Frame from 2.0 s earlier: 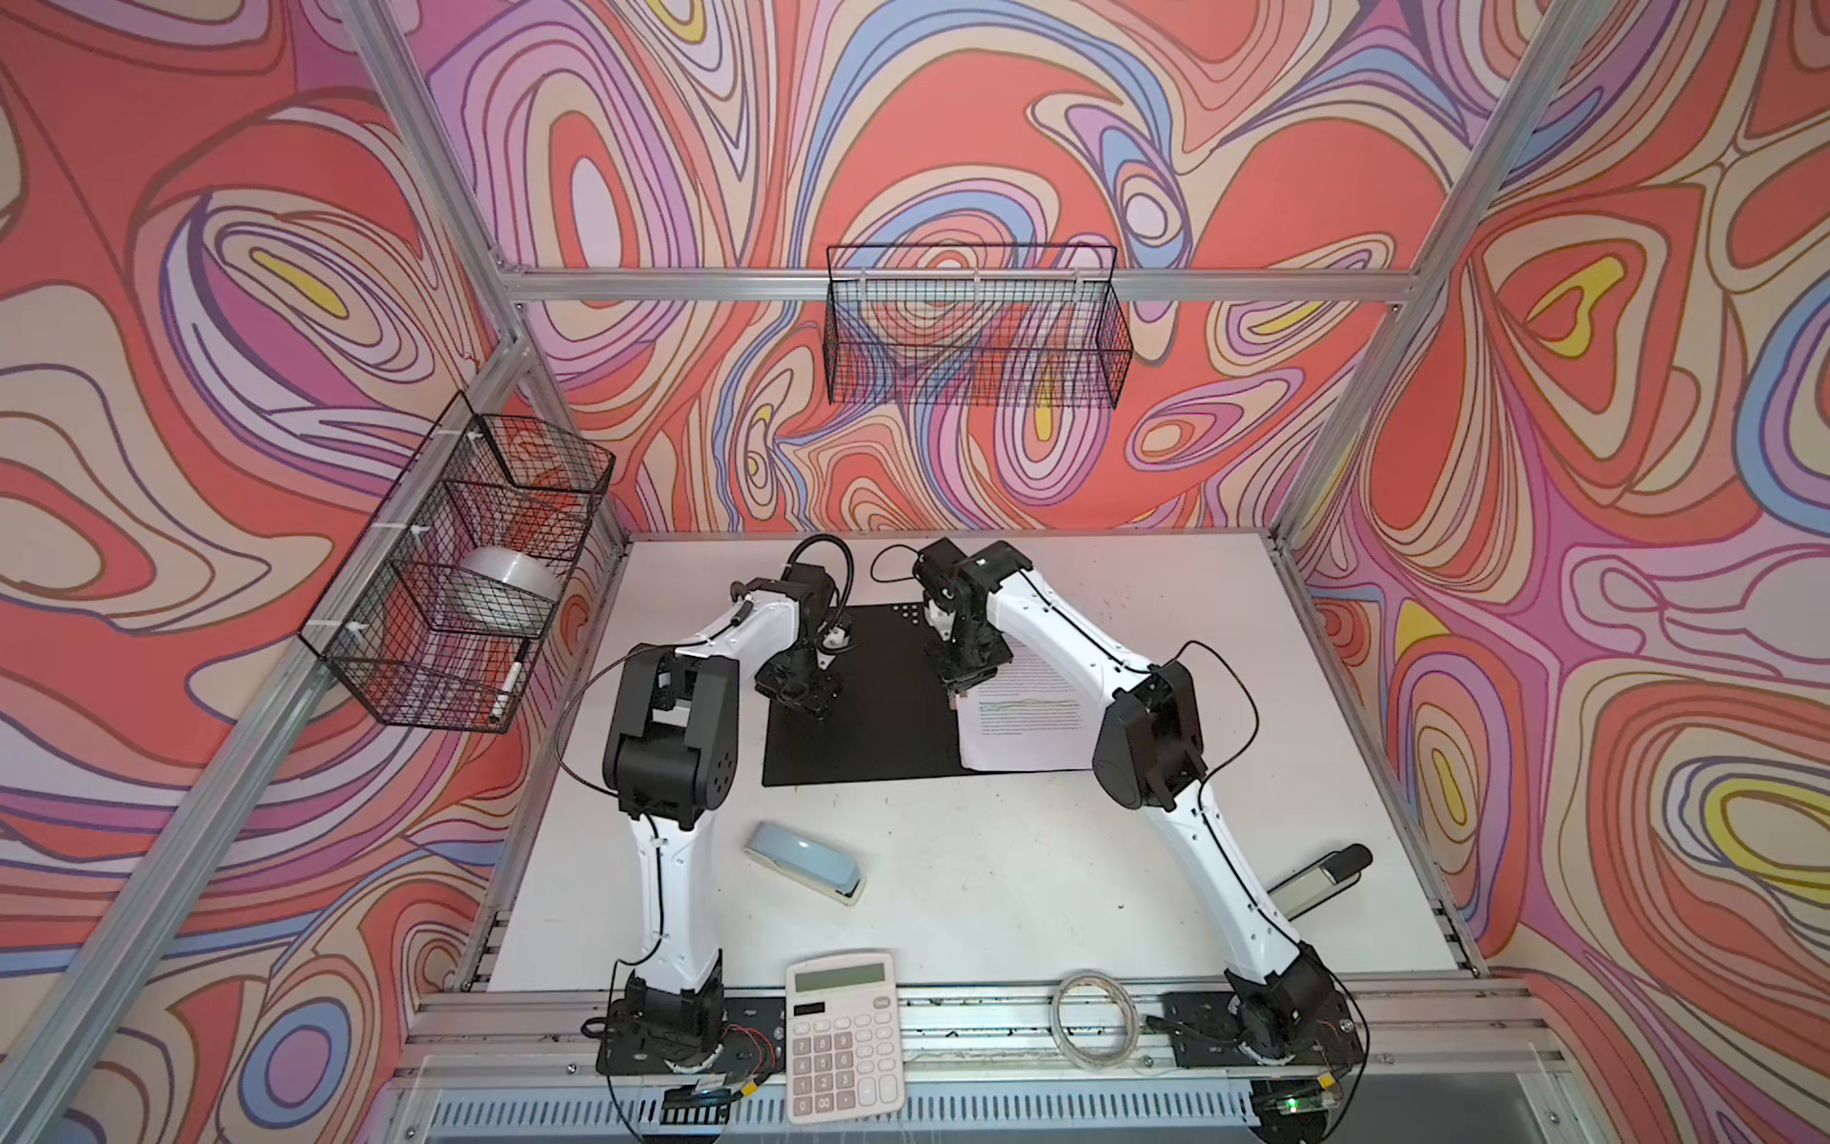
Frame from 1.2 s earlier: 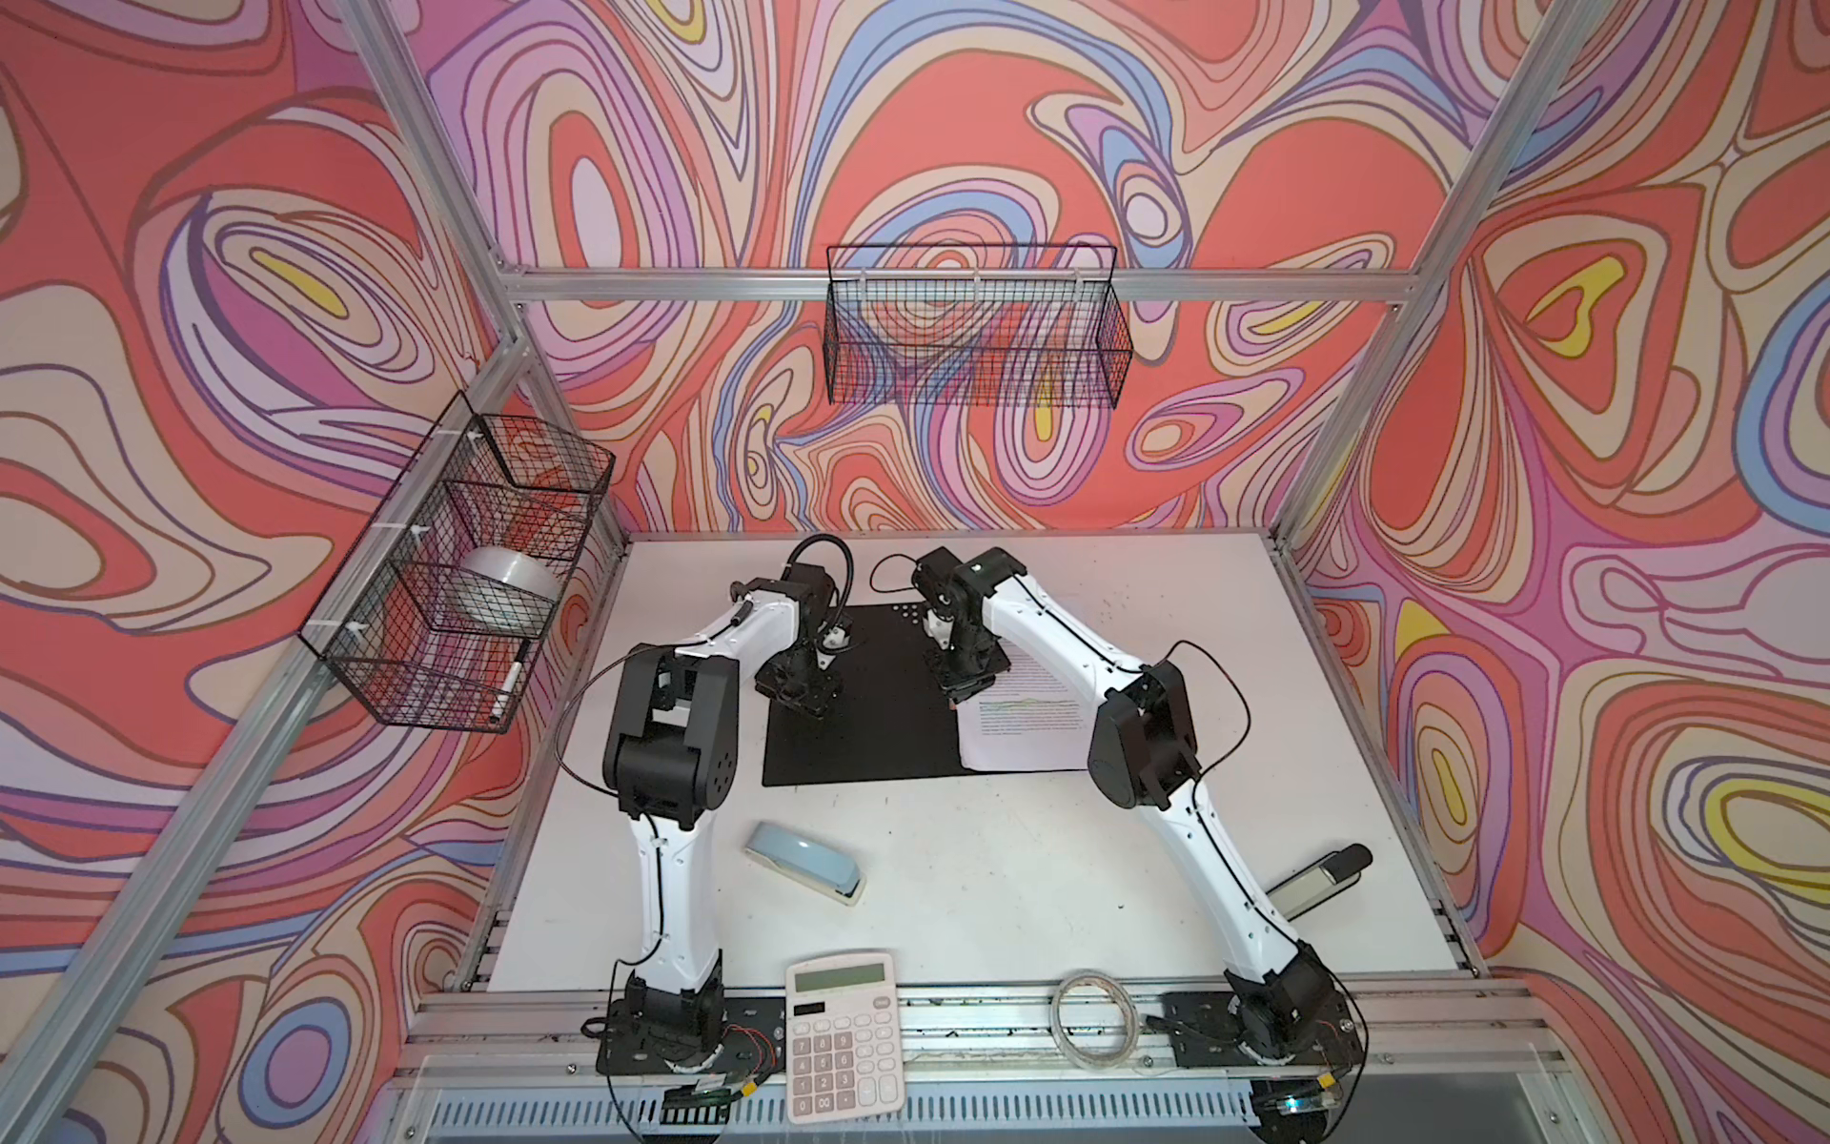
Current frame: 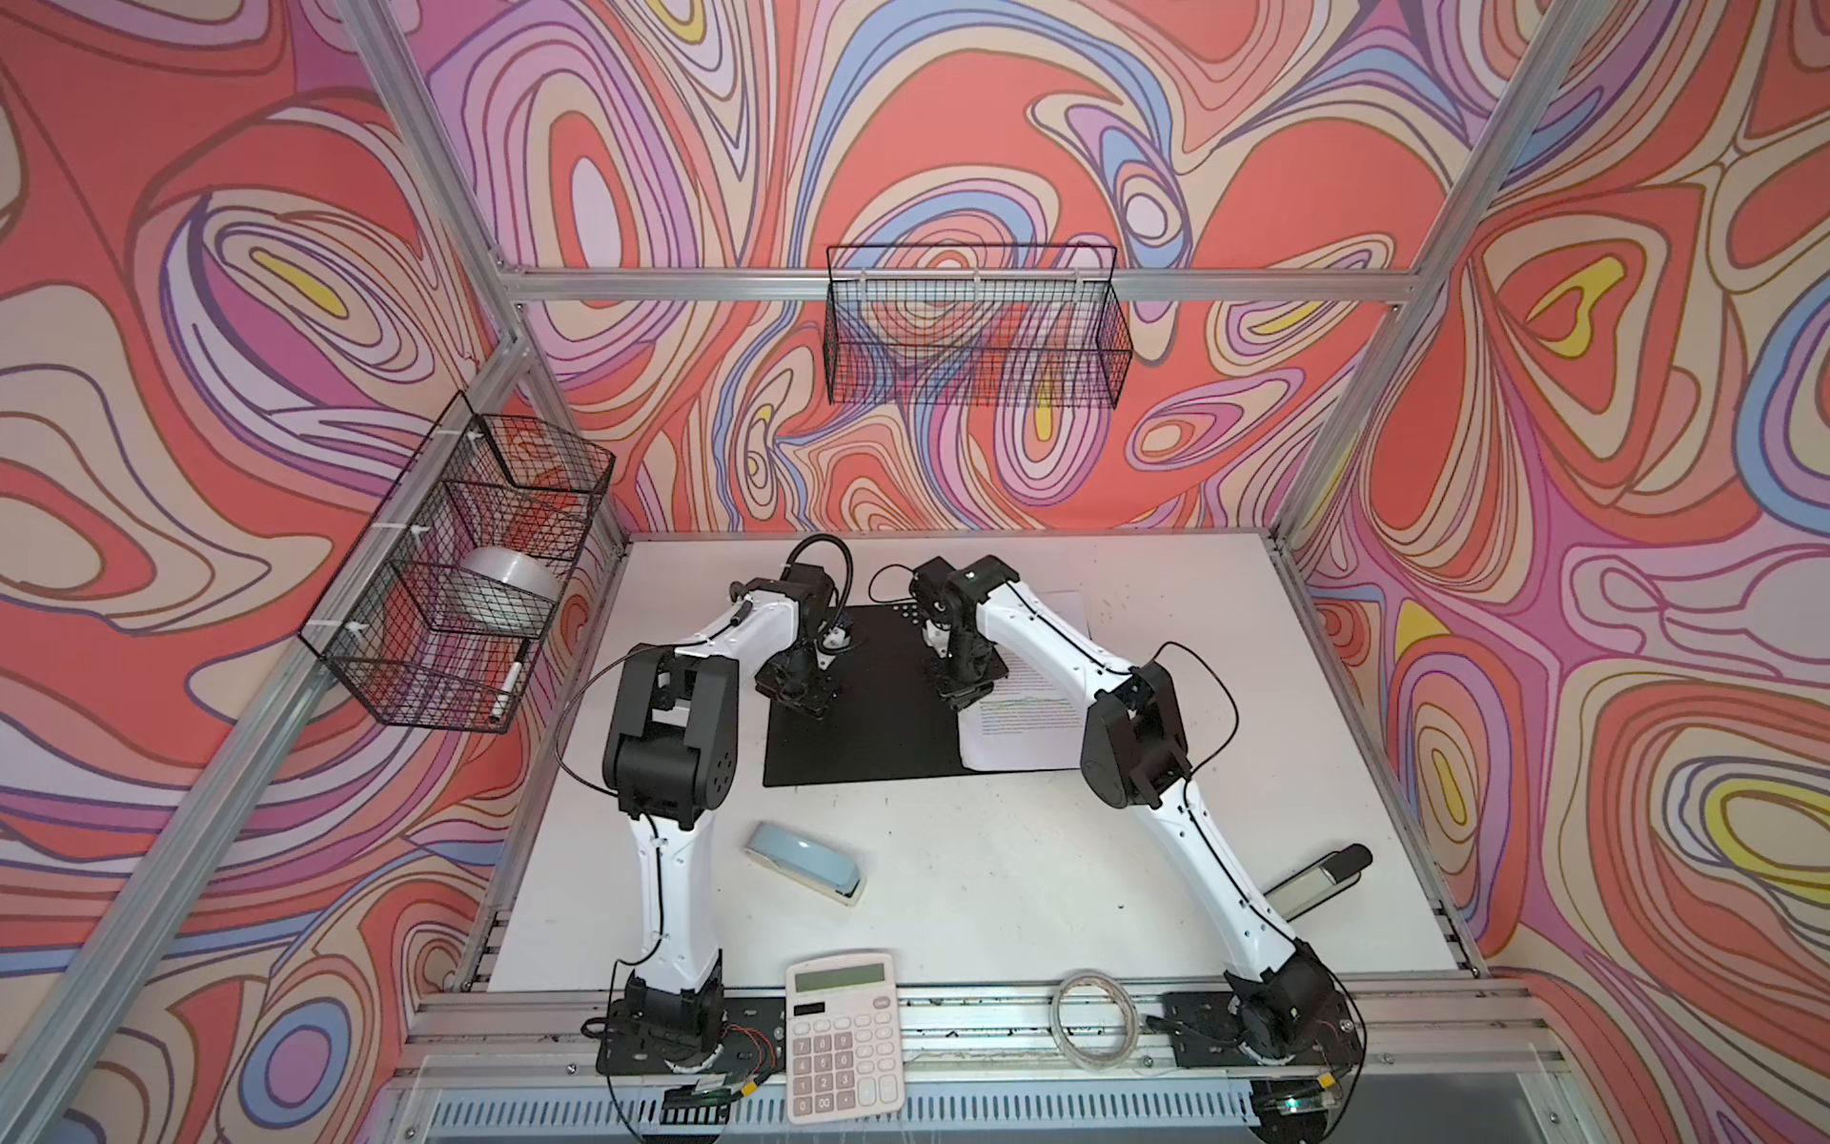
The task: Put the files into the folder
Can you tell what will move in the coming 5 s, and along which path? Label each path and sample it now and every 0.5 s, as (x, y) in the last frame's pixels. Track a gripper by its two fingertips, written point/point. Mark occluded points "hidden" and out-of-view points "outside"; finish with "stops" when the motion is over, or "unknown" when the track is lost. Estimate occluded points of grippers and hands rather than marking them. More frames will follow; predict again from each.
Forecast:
robot's right gripper: (959, 708)/(965, 706) (958, 707)/(964, 704) (960, 701)/(967, 698) (948, 640)/(970, 636) (1082, 604)/(1103, 612) (1094, 617)/(1114, 627) (1084, 645)/(1104, 655) (1084, 665)/(1104, 674) (1086, 697)/(1108, 706) stops

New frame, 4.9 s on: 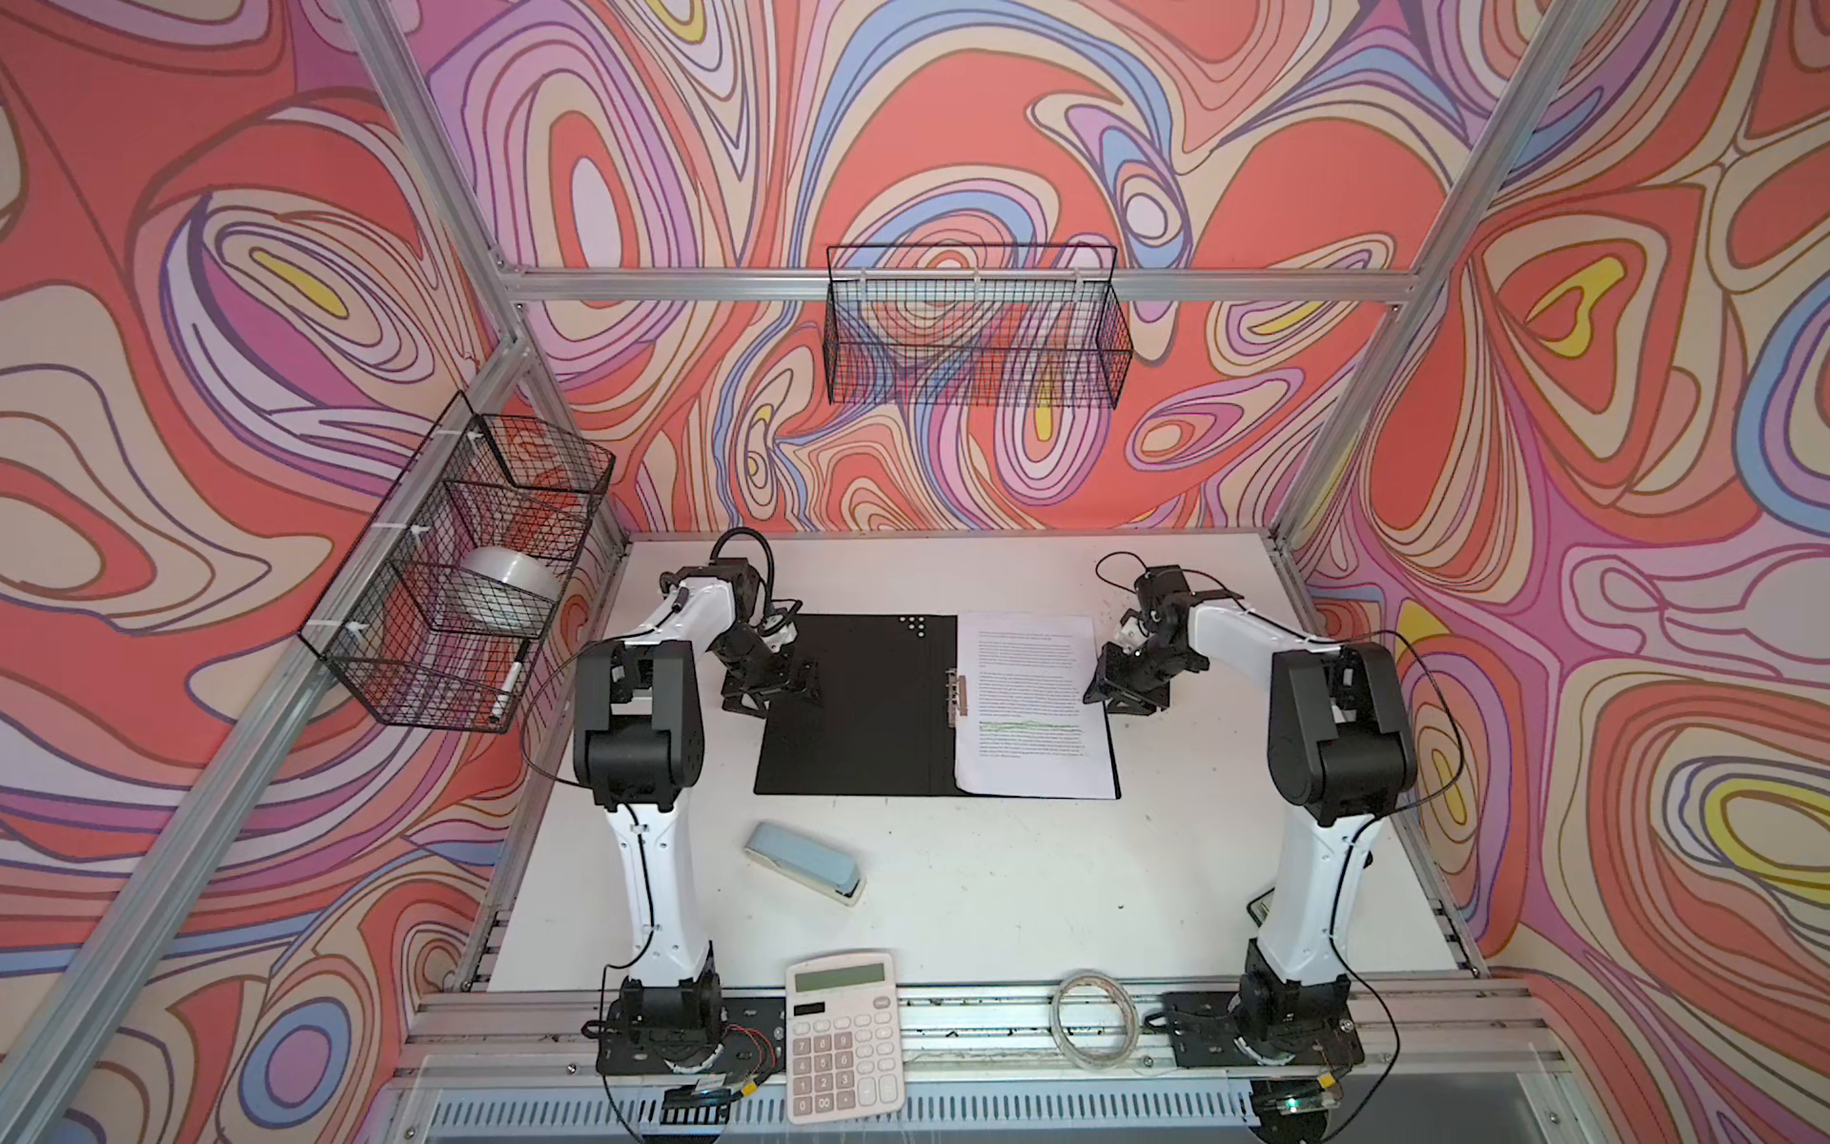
robot's left gripper: (768, 715)/(821, 706) (774, 714)/(822, 698) (780, 699)/(823, 679) (788, 689)/(827, 668) (820, 677)/(852, 654) (758, 673)/(813, 663) (761, 690)/(814, 680) (764, 693)/(817, 682) (760, 690)/(817, 680) (776, 692)/(830, 681) (784, 695)/(834, 679)

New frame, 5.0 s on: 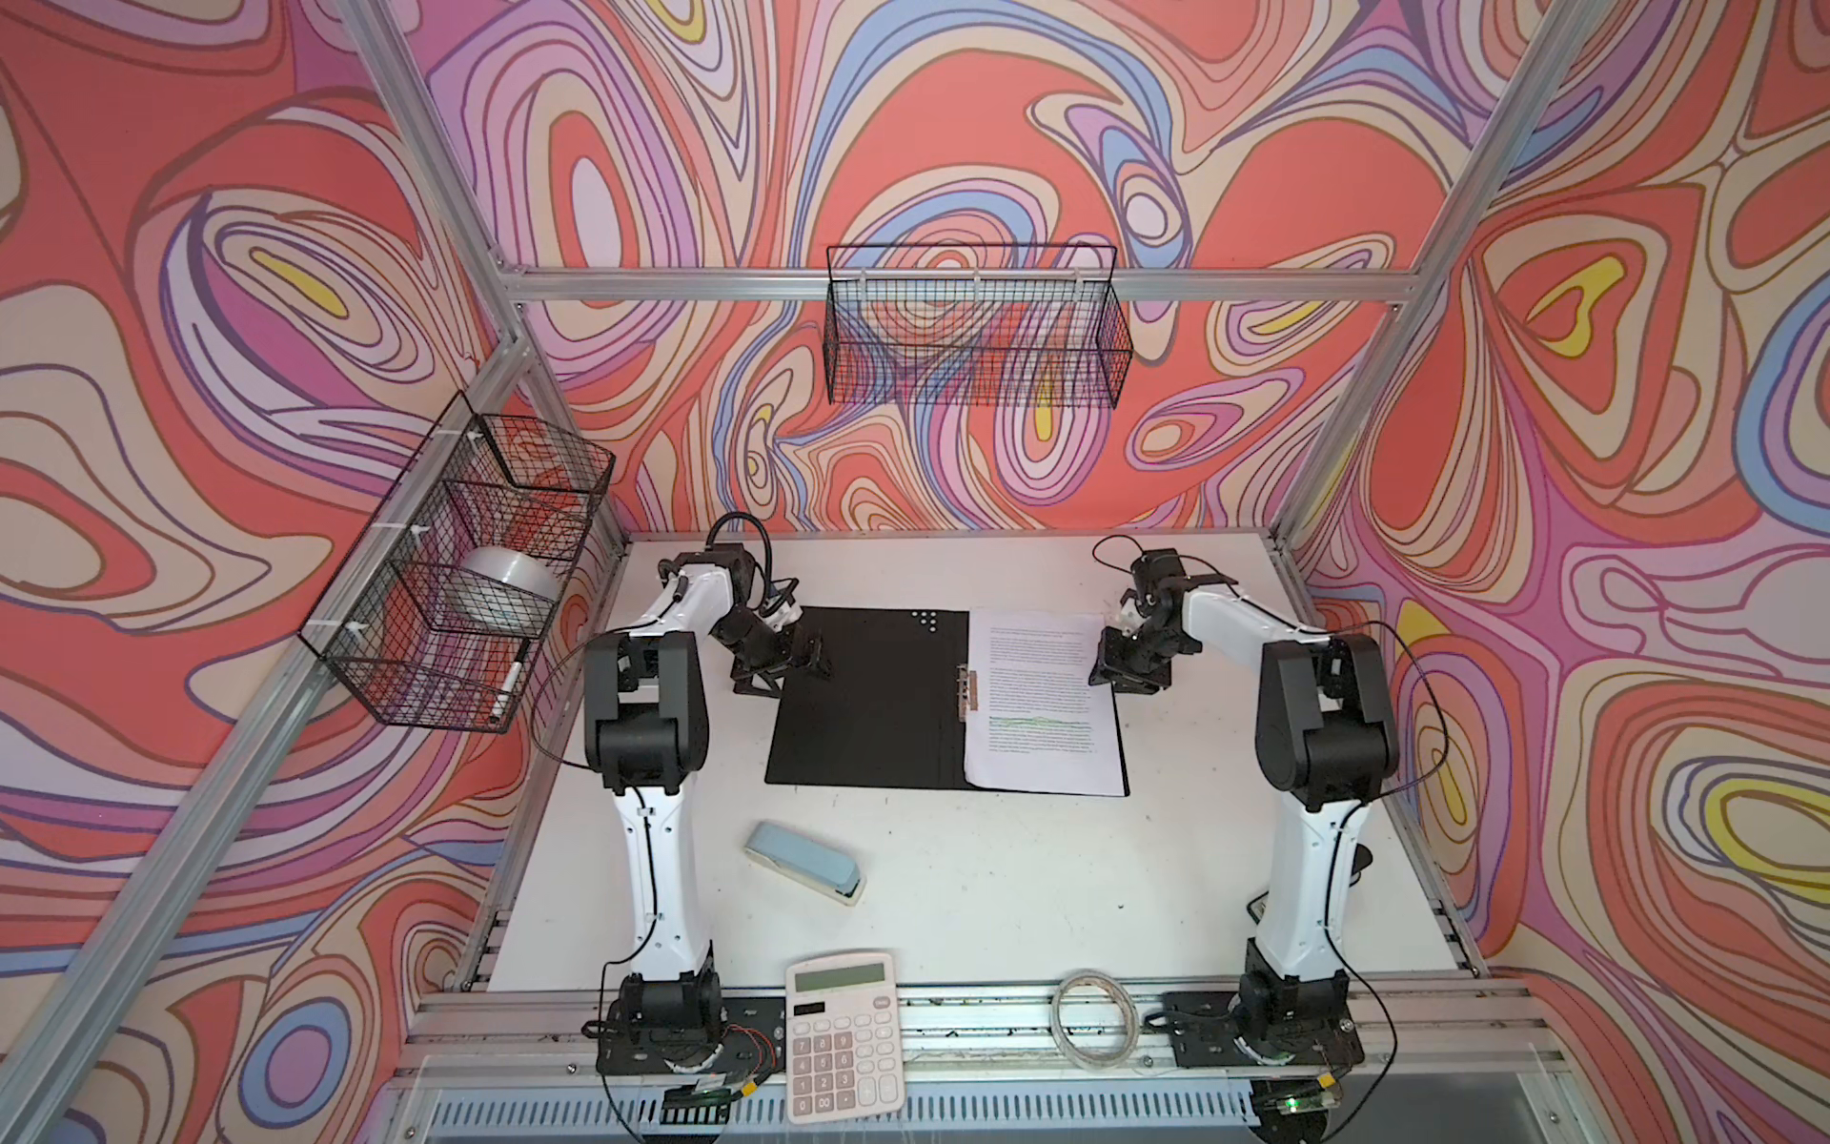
blue folder with black interior: (946, 701) (952, 701) (958, 698) (960, 696) (962, 693) (961, 692) (962, 691) (980, 690) stops
white printed paper sheets: (1041, 704) (1047, 704) (1052, 704) (1056, 702) (1059, 701) (1053, 703) (1040, 706) (1034, 708) (1015, 713) stops
robot's left gripper: (784, 695)/(834, 679) (786, 695)/(835, 676) (793, 690)/(838, 669) (799, 678)/(841, 655) (807, 661)/(845, 635) (823, 650)/(855, 622) (837, 650)/(866, 620) (876, 637)/(907, 615) (910, 637)/(944, 617) (935, 645)/(970, 626) (953, 640)/(989, 622)
robot's right gripper: (1089, 683)/(1112, 691) (1092, 682)/(1116, 689) (1098, 681)/(1122, 688) (1102, 681)/(1126, 688) (1104, 681)/(1128, 688) (1098, 682)/(1122, 689) (1088, 684)/(1112, 691) (1083, 684)/(1106, 692) (1059, 686)/(1080, 695) (1051, 679)/(1072, 692) (1040, 608)/(1052, 627)

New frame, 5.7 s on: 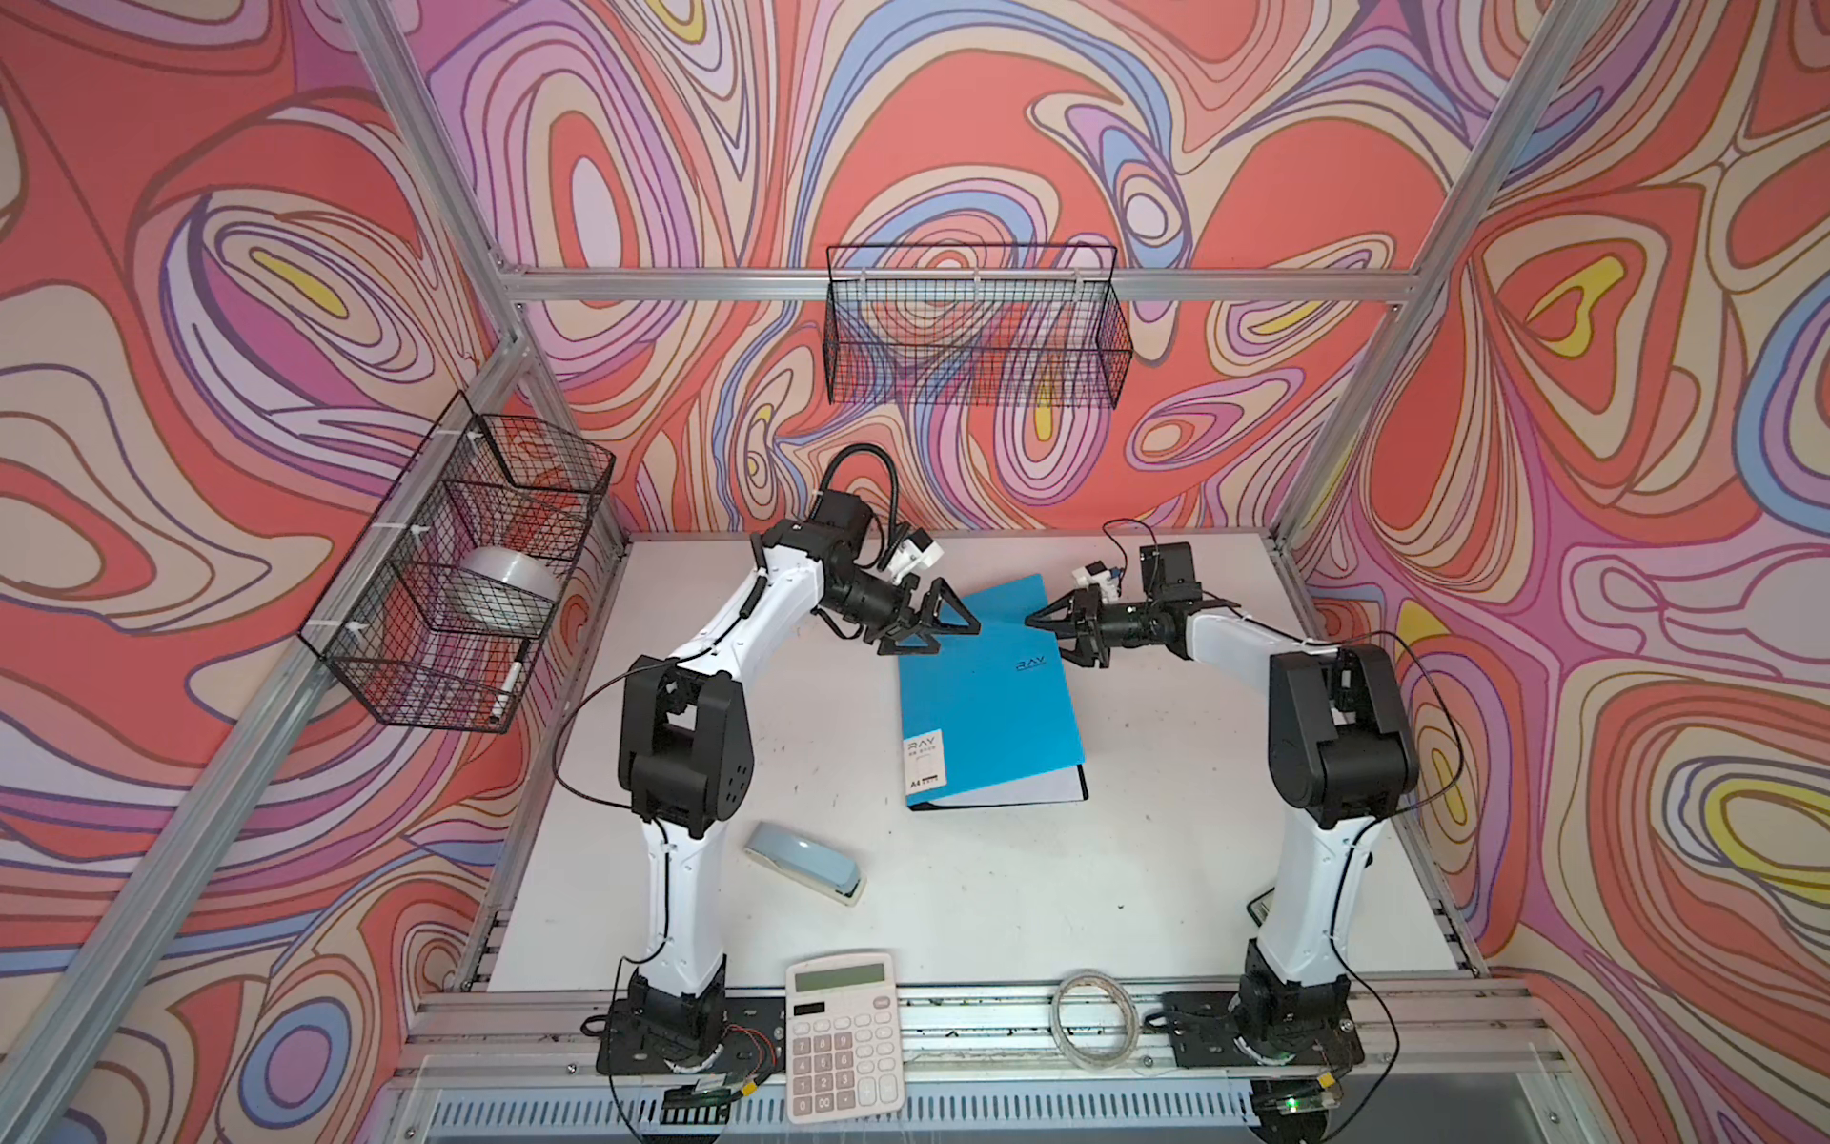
robot's left gripper: (938, 648)/(975, 630) (884, 657)/(928, 650) (822, 671)/(873, 669) (781, 690)/(838, 689) (762, 686)/(823, 688) (720, 686)/(786, 688) (703, 697)/(769, 696) (706, 700)/(771, 700) (713, 714)/(777, 717) (719, 687)/(784, 691) (718, 689)/(783, 693)
robot's right gripper: (1025, 621)/(1032, 641) (1054, 666)/(1073, 681) (1075, 693)/(1100, 706) (1043, 706)/(1068, 717) (1009, 700)/(1034, 709) (1022, 625)/(1079, 631) (1104, 644)/(1170, 647) (1163, 663)/(1235, 671) (1168, 685)/(1236, 695) (1152, 654)/(1216, 658) (1150, 656)/(1215, 660)

